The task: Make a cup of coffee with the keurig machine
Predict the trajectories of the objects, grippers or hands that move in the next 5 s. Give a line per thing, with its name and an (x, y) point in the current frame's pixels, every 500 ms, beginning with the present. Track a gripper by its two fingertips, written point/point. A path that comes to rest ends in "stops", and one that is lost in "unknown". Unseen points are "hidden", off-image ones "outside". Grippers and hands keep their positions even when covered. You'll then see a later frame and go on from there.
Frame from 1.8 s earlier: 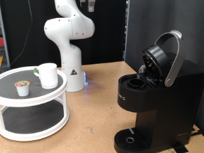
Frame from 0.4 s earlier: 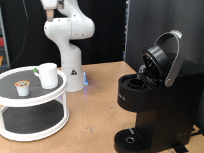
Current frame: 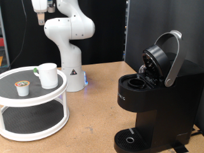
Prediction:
white robot gripper: (41, 25)/(43, 20) (27, 34)/(29, 28) (15, 43)/(19, 36) (16, 48)/(20, 41) (21, 61)/(25, 54) (23, 72)/(27, 63) (24, 81)/(27, 72) (24, 86)/(27, 77) (24, 88)/(26, 80) (23, 89)/(25, 83) (23, 90)/(24, 84)

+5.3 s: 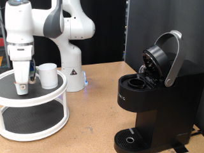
white coffee pod with orange rim: (22, 87) (19, 71) (15, 56) (25, 51) (37, 47) (53, 46) (69, 44) (85, 43) (100, 43) (103, 44) (107, 49)
white robot gripper: (23, 89)/(24, 83) (20, 73)/(22, 68) (16, 57)/(18, 53) (26, 51)/(27, 47) (37, 47)/(38, 43) (53, 45)/(53, 42) (68, 44)/(69, 41) (85, 43)/(85, 40) (100, 43)/(99, 40) (105, 45)/(102, 41) (111, 50)/(106, 47)

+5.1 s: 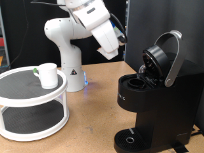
white coffee pod with orange rim: (108, 51) (114, 54) (119, 58) (123, 61) (128, 67) (131, 73) (133, 77) (134, 78) (135, 79) (135, 79) (137, 80)
white robot gripper: (112, 51)/(106, 48) (119, 55)/(113, 52) (124, 59)/(117, 55) (128, 62)/(121, 59) (133, 69)/(126, 65) (137, 75)/(130, 71) (138, 80)/(132, 76) (139, 81)/(132, 77) (139, 83)/(133, 78) (140, 85)/(131, 77) (140, 86)/(127, 74)

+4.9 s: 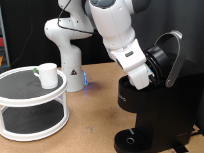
white robot gripper: (140, 86)/(128, 74) (141, 80)/(131, 73) (143, 72)/(136, 72) (141, 74)/(136, 74) (138, 76)/(135, 76) (138, 77)/(135, 77) (137, 79)/(135, 78) (137, 79)/(135, 78) (138, 79)/(135, 78) (138, 76)/(136, 76) (138, 74)/(136, 73)

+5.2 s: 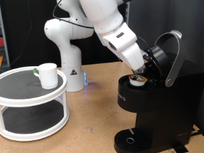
black Keurig lid with silver handle: (164, 59) (164, 59) (164, 59) (164, 59) (164, 59) (164, 59) (164, 59) (164, 59) (163, 59) (158, 59) (152, 64)
white robot gripper: (138, 72)/(136, 72) (136, 57)/(133, 56) (134, 41)/(131, 40) (148, 33)/(145, 32) (163, 30)/(160, 29) (174, 30)/(171, 30) (183, 31)/(180, 30) (182, 32)/(179, 31) (178, 32)/(175, 31) (167, 33)/(164, 32) (149, 40)/(146, 39)

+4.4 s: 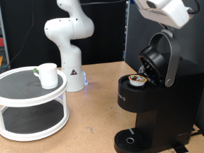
black Keurig lid with silver handle: (160, 59) (154, 63) (148, 67) (145, 74) (145, 77) stops
white robot gripper: (170, 32)/(167, 31) (153, 39)/(150, 38) (136, 48)/(133, 47) (122, 66)/(119, 65) (114, 84)/(111, 83) (114, 88)/(110, 87) (114, 87)/(110, 86) (116, 77)/(112, 76) (119, 62)/(116, 62) (121, 54)/(119, 54) (121, 54)/(122, 52)

